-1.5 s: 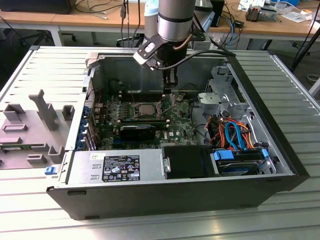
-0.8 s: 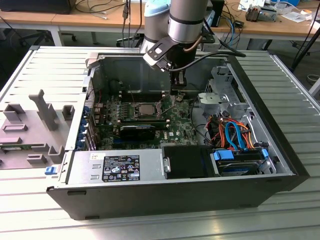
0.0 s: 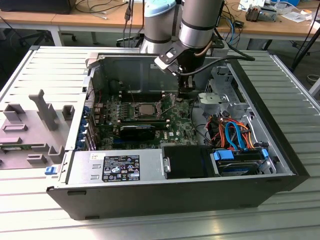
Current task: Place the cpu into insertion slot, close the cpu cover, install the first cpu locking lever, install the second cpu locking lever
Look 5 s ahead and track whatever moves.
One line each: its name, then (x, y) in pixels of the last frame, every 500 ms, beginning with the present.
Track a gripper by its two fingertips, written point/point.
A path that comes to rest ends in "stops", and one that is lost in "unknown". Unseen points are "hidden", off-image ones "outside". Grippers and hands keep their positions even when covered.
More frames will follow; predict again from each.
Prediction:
metal CPU socket cover: (167, 104) (166, 103) (164, 103) (162, 102) (153, 103) (149, 107) (147, 110) stops
gripper: (180, 97)/(180, 97) (181, 99)/(181, 99) (179, 100)/(178, 100) (172, 100)/(171, 100) (164, 99)/(164, 99) (160, 100)/(160, 99) (157, 101)/(157, 101) (154, 104)/(154, 104) (150, 106)/(150, 105) (146, 107)/(146, 107) (142, 108)/(142, 108)

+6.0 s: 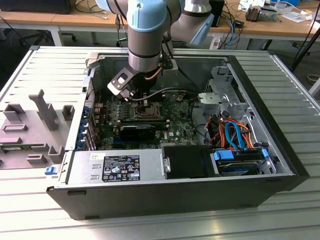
gripper: (142, 111)/(142, 111) (142, 110)/(142, 110) (147, 108)/(147, 108) (148, 105)/(148, 105) (148, 101)/(148, 101) stops

